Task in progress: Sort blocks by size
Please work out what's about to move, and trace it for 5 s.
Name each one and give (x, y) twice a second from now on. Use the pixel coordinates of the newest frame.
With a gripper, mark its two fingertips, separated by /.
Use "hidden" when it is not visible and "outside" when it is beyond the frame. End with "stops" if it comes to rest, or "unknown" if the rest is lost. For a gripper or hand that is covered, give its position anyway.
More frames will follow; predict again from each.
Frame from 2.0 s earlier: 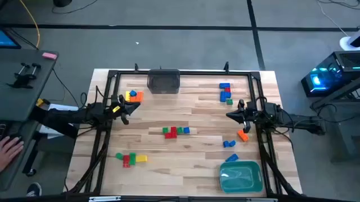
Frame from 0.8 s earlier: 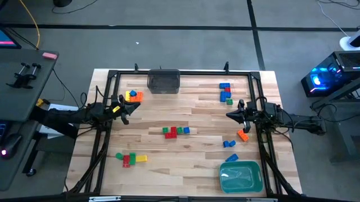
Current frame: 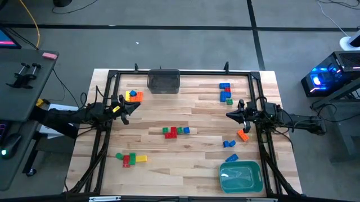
robot's left gripper: (140, 104)/(140, 104) (140, 104)/(140, 104) (135, 95)/(135, 95) (139, 84)/(139, 84) (126, 77)/(132, 78) (130, 91)/(136, 95) (131, 89)/(138, 92) (129, 90)/(135, 93) (130, 91)/(135, 93) stops

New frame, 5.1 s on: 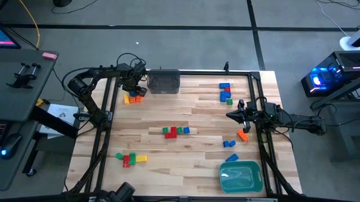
small rounded blue block: (133, 93) (133, 83) hidden (158, 82) (156, 80) (156, 80) (156, 80) hidden hidden (156, 80) (156, 80)
small orange block: (133, 100) (133, 100) (133, 100) (133, 100) (133, 100) (132, 100) (132, 100) (147, 89) (162, 77) (167, 88) (167, 88)
robot's left gripper: (131, 93)/(135, 94) (133, 82)/(136, 83) (158, 76)/(161, 78) (155, 75)/(161, 79) (132, 90)/(135, 98) (130, 95)/(133, 103) (131, 98)/(132, 104) (133, 85)/(134, 88) (160, 77)/(163, 81) (177, 76)/(181, 82) (179, 113)/(178, 123)

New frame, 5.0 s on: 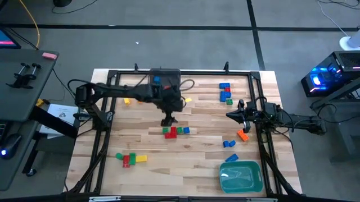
small green block: (179, 131) (179, 131) (180, 131) hidden hidden hidden (163, 79) stops
long orange block: (140, 97) (140, 97) (140, 97) (140, 97) (140, 97) (140, 97) (140, 97) (140, 97) (144, 97) (148, 96) (190, 117)
robot's left gripper: (179, 113)/(178, 123) (181, 124)/(181, 134) (180, 126)/(181, 135) (183, 117)/(184, 120) (164, 78)/(166, 80) (161, 75)/(168, 82) (135, 91)/(144, 95) (136, 95)/(146, 96) (138, 97)/(143, 98) (149, 100)/(151, 101) (190, 120)/(190, 122)

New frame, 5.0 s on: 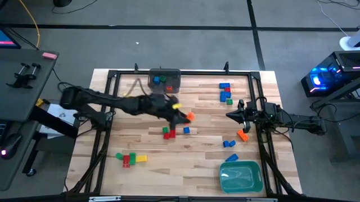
long orange block: (190, 117) (224, 149) (232, 172) stops
robot's left gripper: (190, 120)/(190, 122) (224, 151)/(224, 154) (232, 171)/(232, 175) (233, 158)/(232, 169) (191, 123)/(193, 135) (152, 104)/(156, 113) (145, 88)/(148, 96) (148, 82)/(152, 86) (149, 85)/(152, 90) (147, 89)/(150, 94) (147, 88)/(150, 94)
robot's right gripper: (226, 115)/(226, 115) (226, 115)/(226, 115) (226, 115)/(226, 115) (226, 115)/(226, 115) (226, 115)/(226, 115) (233, 94)/(233, 94) (217, 82)/(217, 82) (194, 108)/(194, 108) (193, 123)/(193, 121) (189, 133)/(187, 125) (187, 135)/(185, 126)

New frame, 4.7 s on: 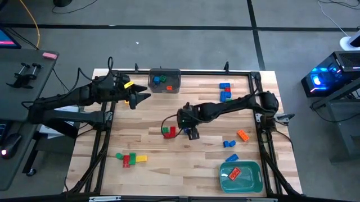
small square blue block: (186, 130) hidden hidden hidden (175, 85) stops
robot's left gripper: (147, 89)/(150, 94) (147, 88)/(150, 93) (143, 78)/(145, 82) (133, 69)/(134, 74) (133, 69)/(134, 74) (136, 74)/(138, 78) (136, 75)/(138, 80) (137, 77)/(140, 82) (142, 77)/(145, 82) stops
robot's right gripper: (186, 131)/(185, 122) (187, 135)/(185, 127) (183, 119)/(182, 114) (164, 68)/(166, 64) (161, 75)/(167, 69) (174, 124)/(179, 118) (173, 128)/(181, 126) (175, 130)/(180, 128) (184, 127)/(189, 125) (167, 131)/(171, 129) (170, 133)/(170, 133)

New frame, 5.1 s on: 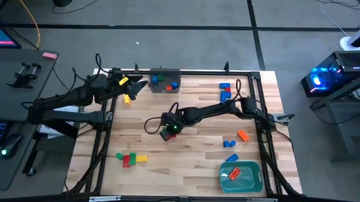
long red block: (173, 132) (186, 130) (191, 132) (190, 130) (190, 130) (190, 130) (192, 130) (196, 127) hidden (245, 182) (244, 179)
robot's left gripper: (143, 77)/(147, 81) (143, 77)/(147, 81) (143, 77)/(147, 82) (146, 82)/(149, 88) (147, 88)/(149, 94) (147, 88)/(149, 94) (147, 88)/(149, 94) (147, 87)/(149, 94) (152, 80)/(155, 85) (167, 82)/(169, 85) (165, 86)/(168, 89)
robot's right gripper: (170, 132)/(170, 132) (185, 130)/(185, 130) (197, 129)/(197, 129) (188, 128)/(189, 128) (183, 124)/(190, 124) (189, 126)/(196, 127) (188, 128)/(195, 129) (192, 127)/(196, 125) (221, 161)/(222, 156) (240, 184)/(242, 180) (244, 184)/(245, 170)

